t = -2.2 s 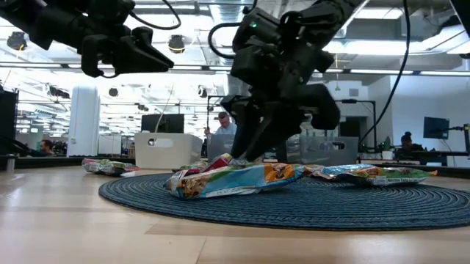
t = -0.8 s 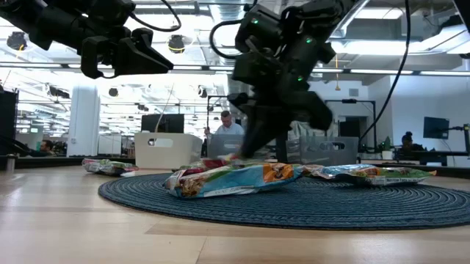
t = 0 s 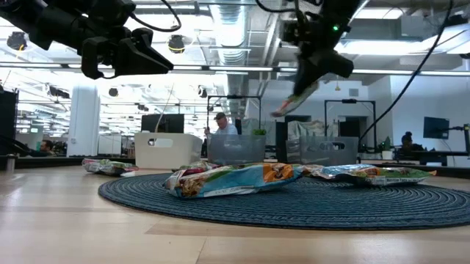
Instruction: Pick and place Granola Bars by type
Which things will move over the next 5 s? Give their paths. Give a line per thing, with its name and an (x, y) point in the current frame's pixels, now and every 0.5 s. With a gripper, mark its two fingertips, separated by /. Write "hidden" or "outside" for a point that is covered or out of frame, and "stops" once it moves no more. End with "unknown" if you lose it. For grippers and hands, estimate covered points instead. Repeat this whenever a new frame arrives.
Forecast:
red granola bar: (295, 100) (318, 120) (317, 153) hidden hidden hidden hidden hidden hidden hidden hidden
robot's left gripper: (173, 67)/(169, 70) (174, 66)/(169, 70) (174, 67)/(169, 70) (171, 74)/(165, 77) (170, 73)/(164, 76) (170, 71)/(163, 74) (180, 71)/(173, 75) (202, 83)/(192, 86) (215, 137)/(204, 140) (197, 131)/(191, 137) (142, 102)/(137, 106)
robot's right gripper: (297, 93)/(297, 93) (318, 113)/(318, 113) (312, 129)/(312, 129) (280, 102)/(280, 102) (302, 122)/(302, 122) (312, 110)/(312, 110) (300, 93)/(297, 93) (288, 113)/(282, 110) (306, 115)/(301, 112) (309, 121)/(306, 117) (312, 123)/(308, 119)

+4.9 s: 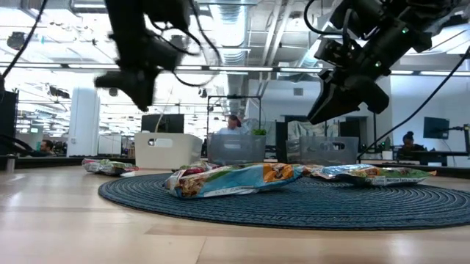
blue and orange granola bar: (234, 180) (234, 180) (234, 180) (234, 180) (234, 180) (234, 180) (234, 180) (229, 179) (217, 177) (216, 176) (217, 158)
round dark blue placemat: (292, 199) (292, 199) (292, 199) (292, 199) (292, 199) (292, 199) (292, 199) (290, 199) (283, 197) stops
robot's left gripper: (150, 107)/(145, 112) (165, 105)/(156, 105) (201, 117)/(185, 115) (239, 104)/(228, 97) (246, 109)/(238, 103) (271, 140)/(270, 136) (263, 142)/(267, 132) (238, 168)/(244, 157) (216, 184)/(218, 184) (216, 175)/(216, 175) (219, 165)/(219, 165)
robot's right gripper: (312, 123)/(309, 120) (305, 117)/(302, 113) (306, 117)/(303, 114) (307, 119)/(304, 115) (312, 123)/(309, 120) (327, 135)/(322, 131) (338, 141)/(331, 138) stops

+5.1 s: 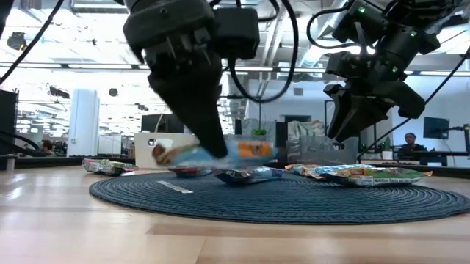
blue and orange granola bar: (217, 154) (202, 87) (171, 92) (170, 112) hidden hidden hidden hidden hidden hidden hidden
blue and purple granola bar: (248, 175) (248, 175) (248, 175) (248, 175) (248, 175) (248, 175) (246, 174) (244, 170) (240, 159) (236, 149) (241, 158)
robot's left gripper: (222, 154)/(222, 154) (199, 72)/(200, 73) (167, 96)/(169, 98) (166, 114)/(170, 117) (178, 106)/(182, 110) (187, 65)/(188, 65) (153, 56)/(154, 54) (141, 53)/(142, 47) (139, 63)/(140, 58) stops
robot's right gripper: (337, 140)/(330, 138) (336, 140)/(329, 137) (336, 140)/(329, 137) (333, 137)/(326, 135) (310, 102)/(298, 101) (264, 141)/(251, 138) (267, 171)/(241, 168) (263, 176)/(252, 174) (248, 153)/(242, 151) (250, 153)/(244, 152) (257, 149)/(246, 150)

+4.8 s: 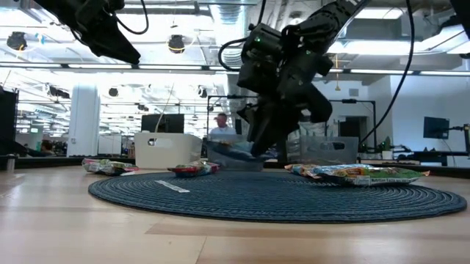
blue and purple granola bar: (239, 151) (243, 169) stops
red granola bar: (194, 169) (194, 169) (194, 169) (201, 164) (215, 147) (254, 121) (298, 120) (316, 131) hidden hidden hidden
robot's left gripper: (139, 63)/(139, 59) (141, 61)/(141, 56) (142, 64)/(143, 60) (145, 76)/(146, 72) (146, 77)/(146, 74) (144, 78)/(144, 75) (144, 75)/(143, 72) (151, 68)/(150, 64) (152, 68)/(151, 64) (191, 100)/(189, 97) (229, 124)/(226, 124)
robot's right gripper: (254, 154)/(249, 153) (243, 138)/(222, 134) (200, 153)/(188, 144) (200, 175)/(189, 167) (204, 158)/(202, 156) (248, 122)/(247, 121) (296, 121)/(296, 121) (301, 133)/(303, 133) (298, 131)/(302, 131) (292, 91)/(295, 92) (308, 78)/(306, 80)

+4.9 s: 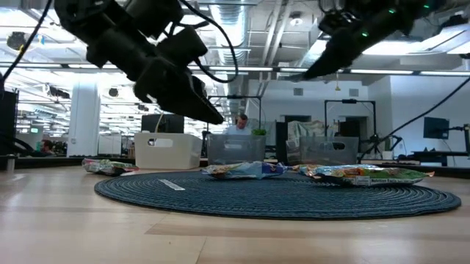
blue and purple granola bar: (245, 170) (245, 170) (246, 170) (253, 165) (261, 155) (241, 120) (224, 122) (226, 133) (231, 145) (236, 156) (236, 156)
robot's left gripper: (224, 121)/(220, 122) (250, 137)/(247, 139) (249, 165)/(247, 170) (244, 171)/(243, 173) (256, 156)/(256, 157) (234, 110)/(235, 112) (219, 125)/(220, 126) (224, 122)/(229, 125) (249, 117)/(249, 119) (299, 123)/(296, 131) (321, 148)/(313, 154)
robot's right gripper: (303, 77)/(303, 78) (315, 74)/(310, 75) (316, 76)/(311, 77) (316, 77)/(311, 77) (318, 80)/(313, 81) (319, 82)/(314, 82) (319, 82)/(314, 83) (314, 93)/(310, 92) (313, 107)/(309, 106) (325, 109)/(326, 106) (331, 114)/(331, 111)

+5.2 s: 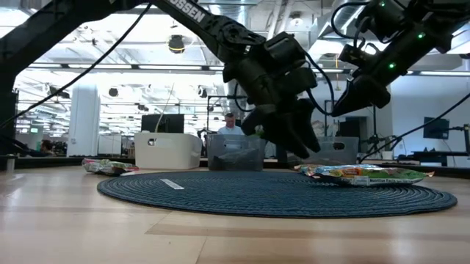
blue and orange granola bar: (317, 171) (314, 171) (305, 170) (296, 169) (292, 168) (289, 164) (281, 160) (273, 168) stops
green granola bar: (372, 175) (370, 175) (369, 175) (368, 175) (364, 174) stops
robot's left gripper: (319, 151)/(308, 157) (321, 166)/(308, 175) (314, 166)/(305, 172) (308, 167)/(305, 169) (304, 168)/(304, 168) (305, 162)/(305, 162) (294, 153)/(294, 153) (264, 112)/(264, 112) (265, 138)/(260, 140) (283, 152)/(269, 159) (271, 168)/(259, 172)

